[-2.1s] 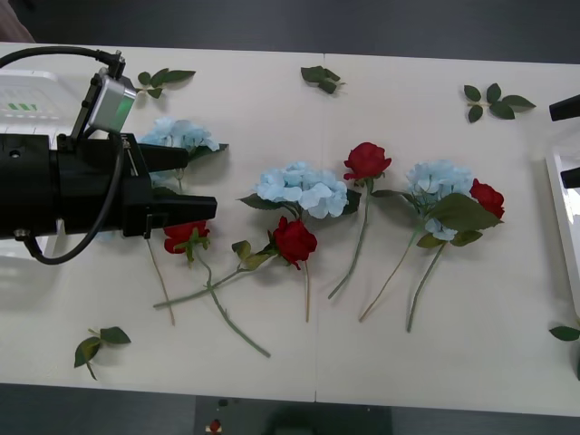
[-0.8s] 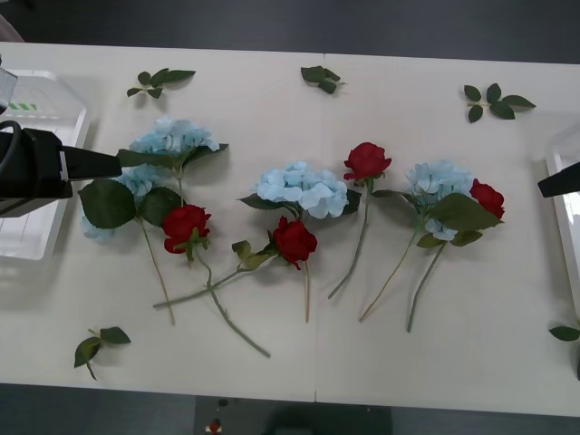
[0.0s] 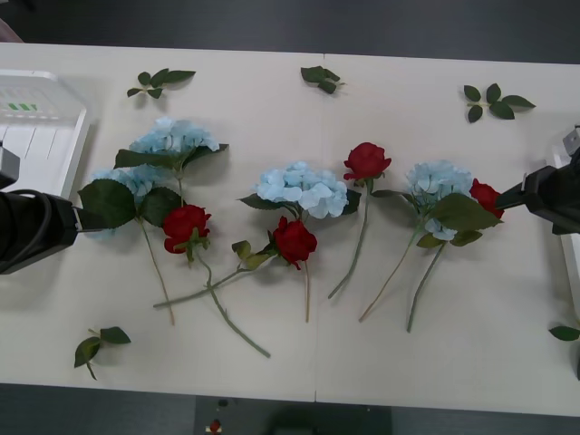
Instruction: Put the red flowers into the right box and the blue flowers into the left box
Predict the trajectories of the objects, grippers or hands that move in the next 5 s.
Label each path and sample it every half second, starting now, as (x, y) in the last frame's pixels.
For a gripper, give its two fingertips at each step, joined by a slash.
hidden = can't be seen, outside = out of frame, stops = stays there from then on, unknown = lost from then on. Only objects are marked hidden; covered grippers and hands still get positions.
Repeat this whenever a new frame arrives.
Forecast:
blue hydrangea flower: (130, 214) (130, 214) (130, 214) (134, 214) (137, 214) (132, 214) (128, 215) (123, 211) (117, 195) (42, 124) (6, 119)
red rose: (462, 231) (462, 231) (462, 231) (462, 231) (462, 231) (463, 231) (464, 230) (476, 220) (532, 184) hidden hidden
left gripper: (101, 217)/(105, 222) (111, 216)/(118, 225) (121, 210)/(124, 224) (137, 208)/(130, 225) (153, 207)/(137, 226) (146, 211)/(134, 224) (139, 215)/(132, 223) (131, 213)/(126, 217) (118, 193)/(114, 198) (36, 121)/(32, 125) outside
right gripper: (498, 198)/(495, 204) (469, 215)/(463, 223) (454, 230)/(449, 244) (438, 237)/(449, 251) (422, 243)/(449, 258) (432, 246)/(451, 257) (441, 249)/(453, 256) (461, 241)/(467, 245) (516, 206)/(522, 209) outside outside

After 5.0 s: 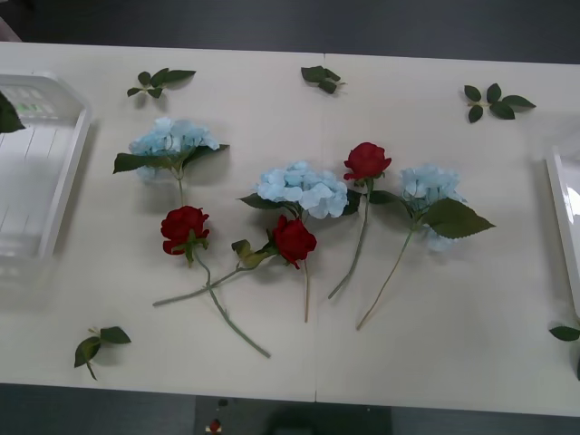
blue hydrangea flower: (5, 116) (6, 167) (10, 171) stops
left gripper: outside outside outside (57, 95)/(63, 101) (91, 107)/(97, 113) (142, 125)/(149, 131) (167, 139)/(167, 147) (180, 154)/(167, 166) (190, 169)/(167, 183) (189, 183)/(171, 194) (178, 185)/(172, 189)
right gripper: outside outside outside outside outside (576, 185)/(576, 193) (537, 194)/(536, 203) (465, 212)/(460, 221) (406, 232)/(409, 241) (383, 249)/(408, 256) (382, 250)/(407, 258)

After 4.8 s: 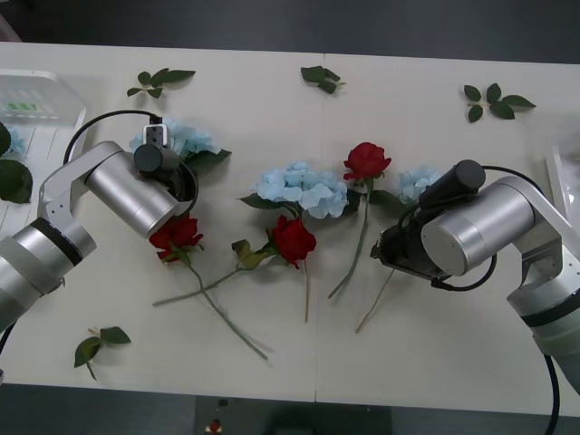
blue hydrangea flower: (176, 166) (161, 151) hidden hidden hidden hidden (13, 179) (11, 186) stops
blue hydrangea flower: (421, 220) (420, 220) (426, 199) (432, 179) (438, 158) (400, 100) (380, 52) (351, 36) (310, 36) (307, 36) (305, 36)
left gripper: (181, 189)/(176, 193) (170, 177)/(166, 180) outside outside outside outside outside outside outside outside (159, 121)/(171, 108)
right gripper: (374, 250)/(408, 260) (399, 251)/(404, 255) (411, 238)/(414, 242) (423, 225)/(423, 229) (435, 212)/(432, 216) (403, 178)/(400, 179) (381, 132)/(378, 131) (341, 86)/(338, 85) (296, 71)/(294, 70) (291, 66)/(288, 65) (288, 63)/(285, 62)

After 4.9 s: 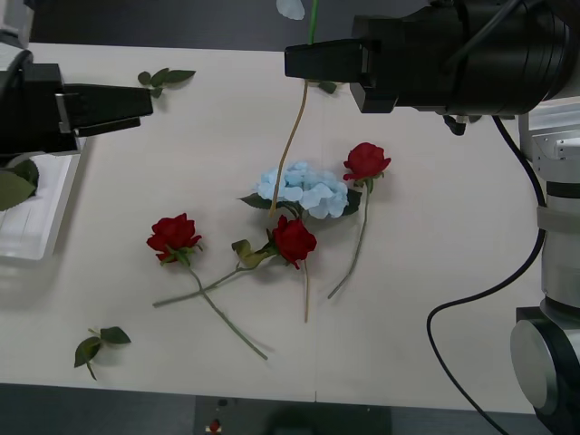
blue hydrangea flower: (305, 36) (305, 36) (305, 36) (305, 36) (289, 35) (190, 31) (50, 30) (14, 41) hidden hidden (28, 139)
left gripper: (140, 117)/(151, 101) (239, 138)/(248, 135) (297, 176)/(308, 179) (298, 172)/(305, 173) (286, 162)/(289, 162) (204, 138)/(206, 137) (88, 140)/(90, 139) outside outside outside outside
right gripper: (288, 63)/(285, 62) (288, 63)/(285, 62) (288, 63)/(285, 62) (288, 61)/(284, 64) (288, 58)/(283, 67) (289, 54)/(281, 73) (291, 53)/(283, 71) (305, 59)/(297, 77) (345, 101)/(332, 120) (366, 136)/(361, 140) (370, 154)/(365, 161)

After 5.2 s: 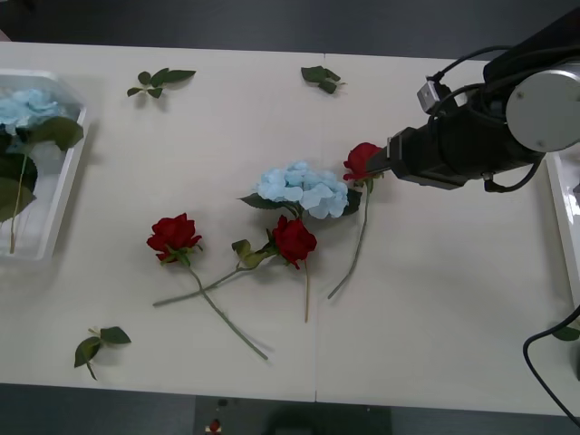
red rose: (363, 195) (363, 195) (363, 195) (362, 196) (361, 197) (369, 201) (390, 200) (441, 182) (535, 167) hidden hidden
red rose: (191, 266) (191, 266) (191, 266) (191, 266) (191, 266) (191, 266) (191, 266) (191, 266) (191, 266) (200, 235) (215, 185)
left gripper: outside outside outside outside (120, 204)/(125, 207) (175, 233)/(181, 240) (196, 249)/(196, 260) (199, 255)/(188, 267) (202, 264)/(186, 278) (211, 238)/(195, 251) (223, 190)/(213, 199)
right gripper: (372, 161)/(366, 169) (366, 175)/(371, 183) (367, 185)/(381, 193) (360, 190)/(381, 200) (352, 196)/(379, 207) (360, 203)/(378, 212) (380, 199)/(386, 203) (433, 178)/(439, 182) (534, 153)/(538, 157) outside outside

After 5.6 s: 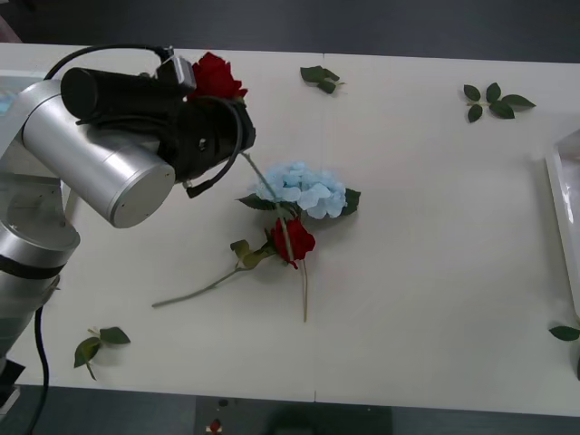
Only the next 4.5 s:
red rose: (232, 124) (277, 76) (389, 65) (500, 54) (548, 51) (541, 46) (527, 40) stops
left gripper: (238, 132)/(234, 137) (285, 87)/(280, 92) (387, 55)/(383, 60) (490, 24)/(485, 28) (535, 12)/(530, 16) (524, 7)/(519, 12) (508, 3)/(504, 7) (507, 3)/(503, 7) (507, 3)/(503, 7) (517, 1)/(496, 11)
right gripper: outside outside outside (578, 131)/(576, 137) (573, 123)/(578, 118) (550, 96)/(576, 85) (480, 78)/(508, 61) (482, 73)/(488, 70) stops

